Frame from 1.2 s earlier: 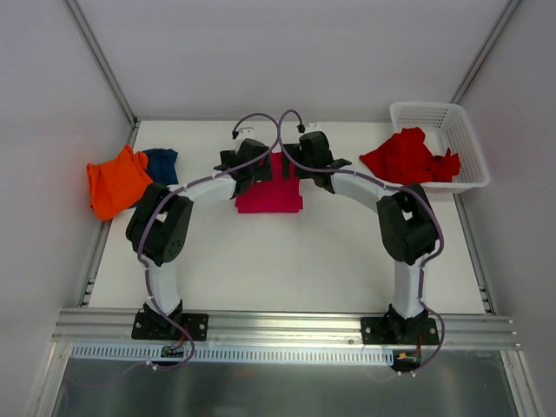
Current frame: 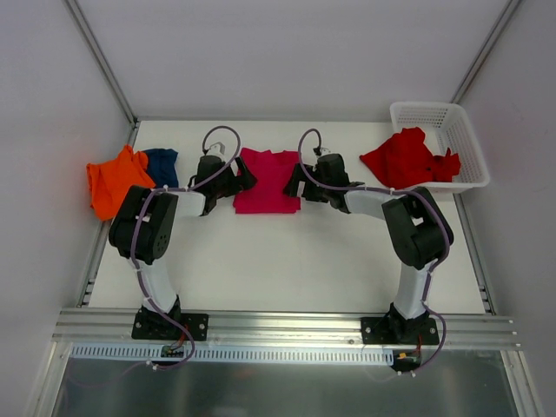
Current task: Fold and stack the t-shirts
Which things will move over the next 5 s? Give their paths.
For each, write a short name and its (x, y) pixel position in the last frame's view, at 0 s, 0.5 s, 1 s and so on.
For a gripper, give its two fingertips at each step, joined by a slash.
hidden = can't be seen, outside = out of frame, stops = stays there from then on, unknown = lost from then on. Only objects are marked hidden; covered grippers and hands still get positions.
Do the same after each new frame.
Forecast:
folded pink t-shirt: (268, 182) (272, 182) (281, 182) (281, 182) (281, 182) (283, 181) (284, 181) (288, 184) (286, 192) (259, 198) (220, 188)
robot's left gripper: (235, 187)/(257, 179) (248, 183)/(267, 176) (253, 187)/(274, 182) (247, 188)/(270, 183) (257, 187)/(277, 181) (262, 186)/(282, 180) (267, 184)/(286, 178) (276, 188)/(283, 186) (284, 193)/(287, 192) (250, 200)/(254, 200) (209, 194)/(214, 193)
robot's right gripper: (284, 191)/(306, 194) (285, 191)/(306, 195) (287, 188)/(308, 193) (294, 188)/(315, 193) (288, 185)/(309, 190) (281, 184)/(301, 189) (280, 184)/(301, 189) (279, 184)/(299, 189) (280, 187)/(301, 191) (295, 203)/(319, 204) (304, 212)/(329, 212)

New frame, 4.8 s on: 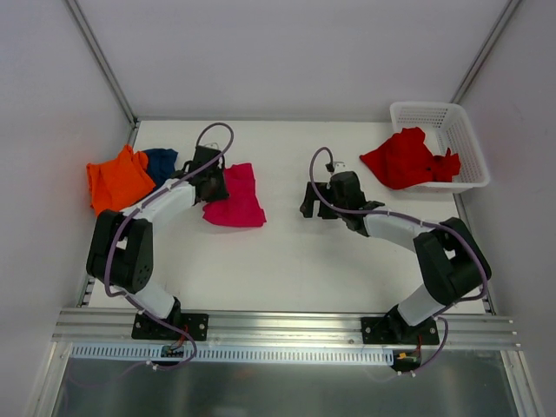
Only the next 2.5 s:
folded pink t-shirt: (234, 197) (206, 179) (172, 155) (143, 158) (138, 170) (138, 176)
robot's left gripper: (221, 196)/(226, 195) (199, 175)/(203, 173) (159, 132)/(164, 130) (129, 150)/(134, 148) (125, 158)/(129, 155) (94, 173)/(121, 154)
robot's right gripper: (301, 208)/(326, 208) (306, 215)/(331, 215) (306, 216)/(331, 215) (304, 216)/(329, 215) (306, 218)/(331, 217) (305, 225)/(330, 223)

